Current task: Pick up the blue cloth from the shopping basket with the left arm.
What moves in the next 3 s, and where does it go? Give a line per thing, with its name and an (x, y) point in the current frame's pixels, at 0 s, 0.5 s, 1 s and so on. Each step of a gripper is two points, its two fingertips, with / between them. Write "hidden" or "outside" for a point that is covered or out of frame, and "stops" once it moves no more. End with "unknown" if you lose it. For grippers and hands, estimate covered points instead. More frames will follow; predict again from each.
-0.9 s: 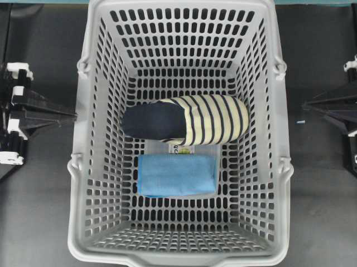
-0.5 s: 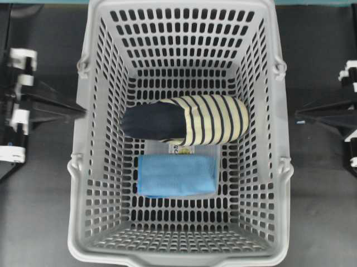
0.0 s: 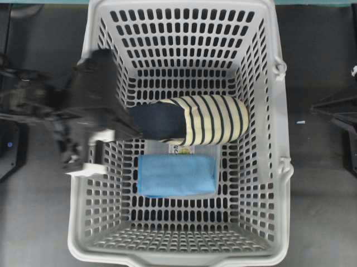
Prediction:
blue cloth: (177, 175) (177, 175) (177, 175) (177, 169) (178, 164) (178, 155) (178, 150)
left gripper: (141, 132)/(140, 136) (178, 138)/(174, 174) (175, 149)/(173, 185) (175, 151)/(174, 174) (175, 153)/(174, 163) (175, 144)/(174, 151) (174, 139)/(174, 146)
right gripper: (311, 106)/(311, 110) (310, 89)/(316, 126) (310, 90)/(317, 126) (312, 90)/(319, 126) (314, 90)/(321, 125) stops

